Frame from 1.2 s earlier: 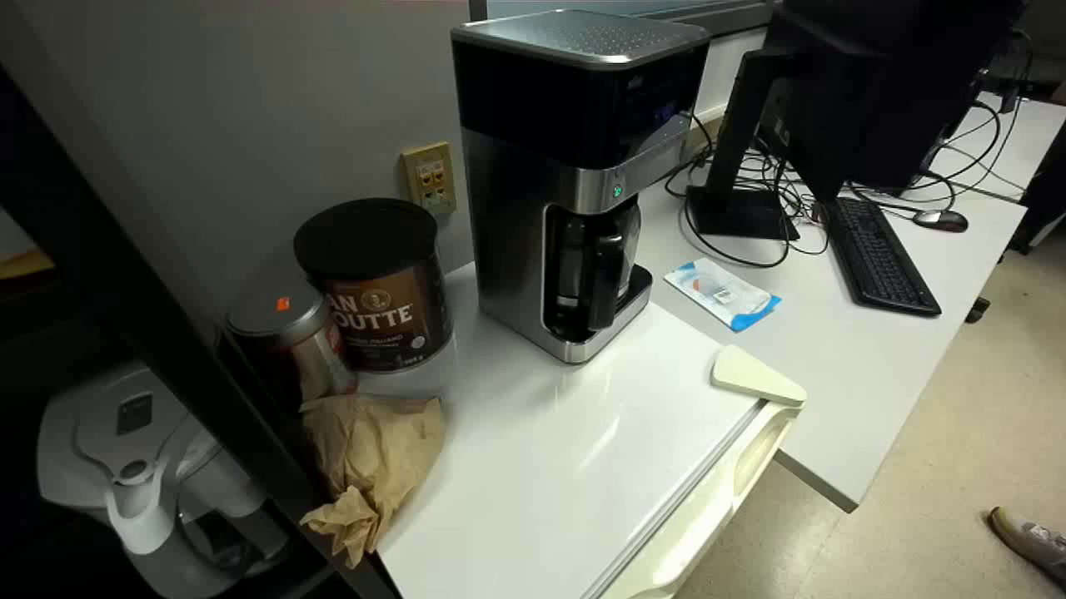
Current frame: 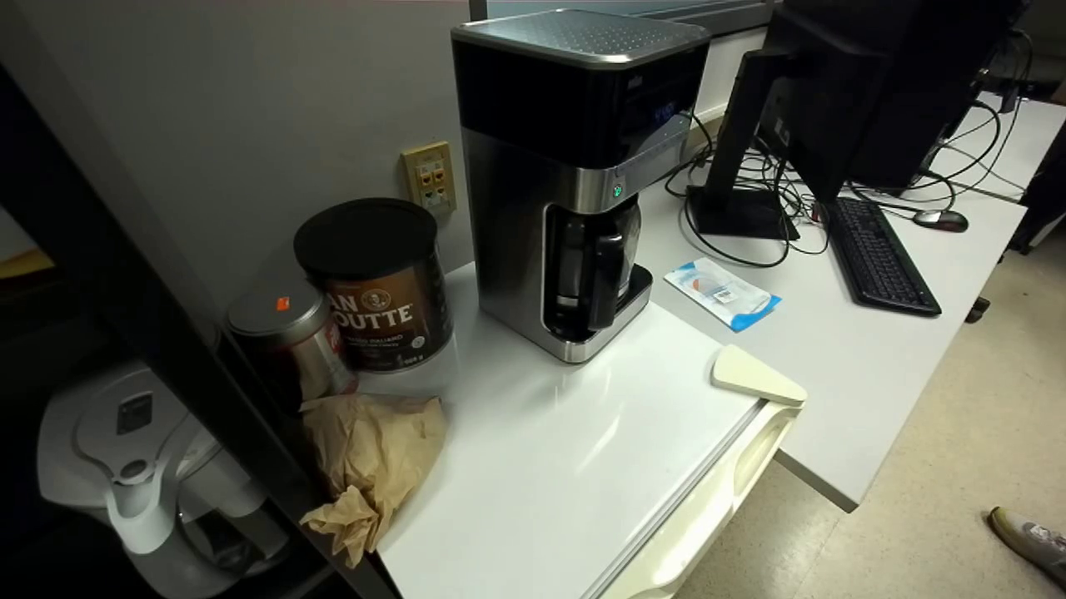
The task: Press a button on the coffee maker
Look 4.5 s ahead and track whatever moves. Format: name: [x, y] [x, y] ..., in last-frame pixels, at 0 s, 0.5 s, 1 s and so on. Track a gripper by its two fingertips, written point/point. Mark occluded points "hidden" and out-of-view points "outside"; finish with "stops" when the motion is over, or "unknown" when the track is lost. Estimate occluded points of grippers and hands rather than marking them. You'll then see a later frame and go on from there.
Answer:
gripper: outside outside [901, 180]/[881, 204] [771, 163]/[770, 164] [721, 152]/[720, 152] [696, 146]/[696, 146] [690, 142]/[689, 142] [688, 149]/[687, 150] [729, 195]/[729, 195] unknown

